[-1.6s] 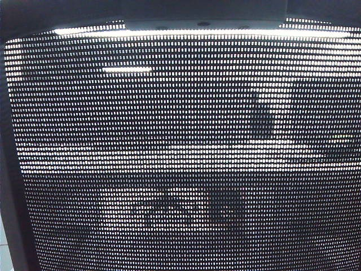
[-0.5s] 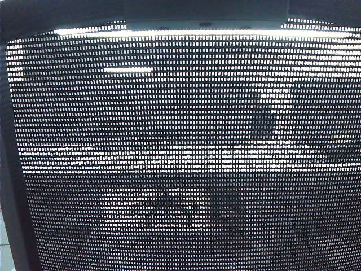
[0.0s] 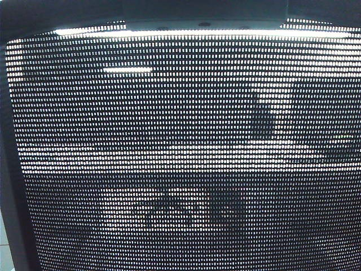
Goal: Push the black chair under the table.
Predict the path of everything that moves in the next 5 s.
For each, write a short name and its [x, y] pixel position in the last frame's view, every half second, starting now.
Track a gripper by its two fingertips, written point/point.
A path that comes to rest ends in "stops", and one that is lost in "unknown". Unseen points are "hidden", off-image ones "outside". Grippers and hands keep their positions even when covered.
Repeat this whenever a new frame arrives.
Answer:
robot's left gripper: outside outside outside outside outside outside outside outside outside outside [13, 31]/[13, 31]

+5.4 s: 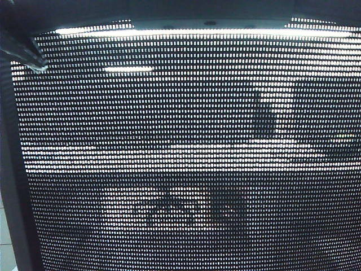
black mesh office chair: [203, 157] [201, 157] [198, 157] [195, 157] [196, 157] [192, 157] [187, 157] [181, 157] [178, 157] stops
robot's left gripper: [46, 56]/[46, 56] [46, 61]/[46, 61] [51, 66]/[51, 66] [52, 69]/[52, 69] [70, 79]/[70, 79] [66, 86]/[66, 86] [77, 96]/[77, 96] [83, 97]/[83, 97] [86, 94]/[86, 94] [93, 98]/[93, 98] [99, 99]/[99, 99]
robot's right gripper: outside outside [349, 61]/[349, 61] [333, 65]/[333, 65] [322, 72]/[322, 72] [303, 82]/[303, 82] [290, 86]/[290, 86] [281, 87]/[281, 87] [274, 83]/[274, 83] [261, 90]/[261, 90] [255, 95]/[255, 95]

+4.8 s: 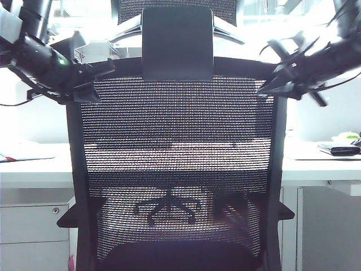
robot's left gripper: [98, 98]/[98, 98] [100, 99]/[100, 99] [103, 102]/[103, 102] [104, 103]/[104, 103] [105, 105]/[105, 105] [89, 66]/[89, 66] [29, 27]/[29, 27] outside outside outside outside
robot's right gripper: [259, 90]/[259, 90] [248, 97]/[248, 97] [242, 105]/[242, 105] [237, 105]/[237, 105] [242, 90]/[242, 90] [258, 61]/[258, 61] [298, 23]/[298, 23] [357, 34]/[357, 34] outside stops

